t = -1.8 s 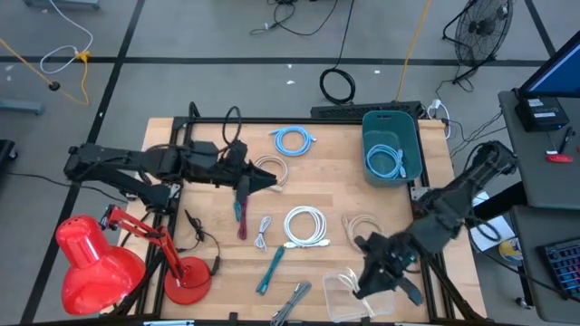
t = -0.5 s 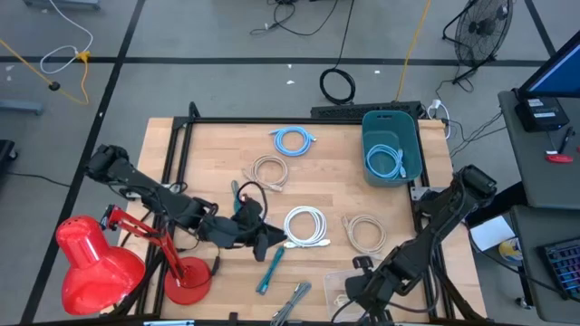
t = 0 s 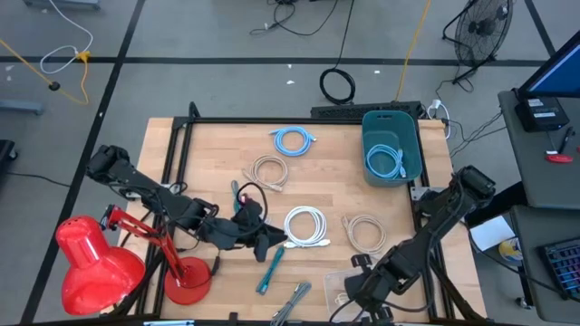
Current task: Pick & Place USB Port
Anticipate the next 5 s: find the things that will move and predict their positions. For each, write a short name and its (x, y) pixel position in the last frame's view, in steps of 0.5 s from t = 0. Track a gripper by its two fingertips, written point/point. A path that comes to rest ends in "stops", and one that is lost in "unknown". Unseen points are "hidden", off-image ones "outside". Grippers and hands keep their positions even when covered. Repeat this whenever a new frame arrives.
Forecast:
cream bundled cable: (354, 297) (353, 292) (353, 288) (354, 282) (356, 279) (356, 277) stops
robot's left gripper: (285, 234)/(288, 239) (285, 234)/(288, 239) (285, 234)/(288, 239) (285, 235)/(288, 239) (285, 235)/(288, 239) (285, 235)/(288, 239) (285, 234)/(288, 238) (286, 230)/(289, 234) (288, 226)/(291, 231) (285, 200)/(289, 204) (265, 164)/(269, 167)
robot's right gripper: (360, 297)/(360, 296) (358, 293)/(358, 292) (357, 283)/(357, 283) (354, 279)/(354, 279) (358, 276)/(358, 275) (357, 280)/(357, 279) (358, 283)/(357, 276) (354, 282)/(353, 274) (328, 270)/(326, 261) (305, 223)/(306, 214) (299, 185)/(302, 179)

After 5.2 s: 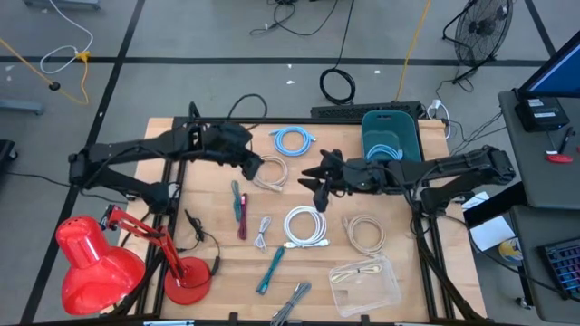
robot's left gripper: (260, 156)/(264, 161) (254, 152)/(259, 155) (261, 172)/(263, 177) (257, 176)/(257, 183) (260, 182)/(259, 189) (277, 151)/(280, 158) (279, 143)/(286, 145) (280, 136)/(288, 137) (268, 137)/(282, 139) (271, 138)/(288, 139) (270, 146)/(285, 148)
robot's right gripper: (299, 179)/(302, 172) (300, 172)/(303, 165) (308, 177)/(312, 171) (309, 178)/(313, 172) (311, 188)/(315, 182) (312, 177)/(317, 172) (312, 180)/(316, 175) (313, 187)/(317, 182) stops

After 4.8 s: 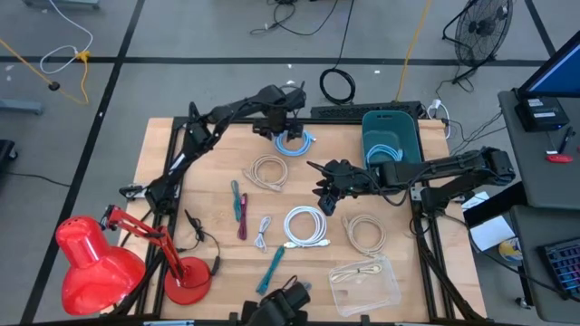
robot's left gripper: (270, 142)/(286, 144) (270, 143)/(286, 145) (272, 143)/(287, 144) (275, 142)/(284, 143) (274, 142)/(284, 143) (274, 142)/(284, 143) (275, 142)/(286, 143) (275, 142)/(286, 143) (276, 143)/(286, 144) (277, 146)/(288, 147) (283, 146)/(289, 147)

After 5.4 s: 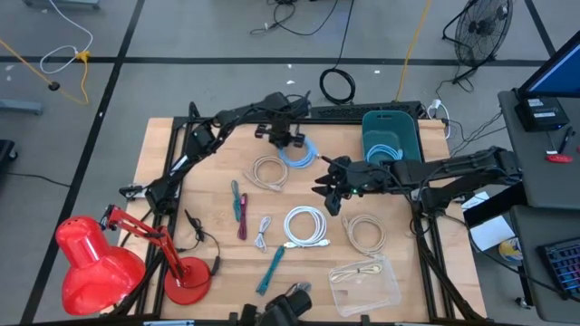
light blue coiled cable: (297, 152) (292, 153) (294, 153) (294, 153) (289, 154) (286, 154) (286, 154) (286, 154) (286, 141) (277, 125) (273, 139)
robot's left gripper: (276, 150)/(277, 150) (271, 150)/(277, 151) (269, 148)/(277, 150) (283, 155)/(292, 157) (275, 153)/(285, 156) (278, 139)/(290, 144) (262, 149)/(274, 154) (267, 149)/(274, 152) (272, 146)/(273, 146) (254, 106)/(255, 107) (256, 128)/(257, 129)
robot's right gripper: (312, 188)/(315, 182) (312, 187)/(315, 181) (310, 185)/(313, 179) (310, 183)/(313, 177) (310, 184)/(313, 178) (310, 183)/(313, 177) (310, 182)/(313, 177) (308, 179)/(312, 174) (308, 180)/(311, 174) (305, 182)/(308, 177) (302, 168)/(305, 164)

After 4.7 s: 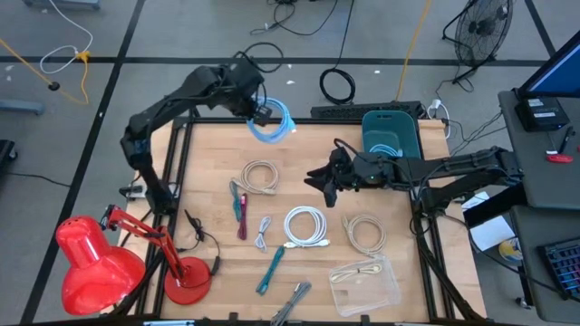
light blue coiled cable: (271, 120) (274, 151) (278, 169) (285, 177) (284, 179) (272, 176) (270, 156) (276, 153) (267, 168) (272, 175) (279, 178)
robot's left gripper: (253, 113)/(254, 113) (262, 136)/(262, 137) (268, 153)/(269, 154) (274, 159)/(274, 161) (273, 159)/(274, 161) (254, 164)/(255, 165) (244, 129)/(245, 129) (261, 139)/(262, 140) (257, 149)/(257, 150) (267, 153)/(267, 154) (275, 157)/(275, 158)
robot's right gripper: (305, 180)/(307, 174) (302, 172)/(304, 168) (297, 176)/(301, 169) (295, 174)/(299, 167) (291, 176)/(295, 172) (290, 173)/(293, 168) (289, 161)/(291, 157) (291, 158)/(295, 155) (291, 168)/(296, 164) stops

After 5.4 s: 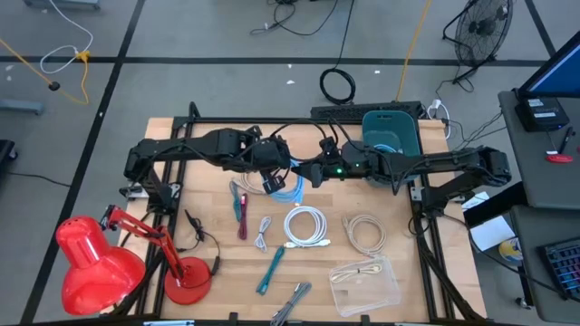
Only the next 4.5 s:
light blue coiled cable: (284, 180) (283, 176) (278, 161) (306, 145) (347, 141) (376, 142) (379, 145) (382, 149) (394, 153) (408, 158)
robot's left gripper: (275, 158)/(276, 159) (261, 137)/(267, 143) (218, 110)/(225, 112) (247, 146)/(253, 149) (264, 166)/(269, 169) (264, 160)/(269, 163) (264, 163)/(269, 166) stops
robot's right gripper: (292, 169)/(294, 167) (292, 168)/(293, 167) (296, 154)/(295, 153) (325, 141)/(323, 140) (371, 124)/(371, 123) (384, 141)/(386, 141) (389, 133)/(392, 133) (382, 125)/(385, 125) (381, 126)/(384, 126) (422, 140)/(425, 140)

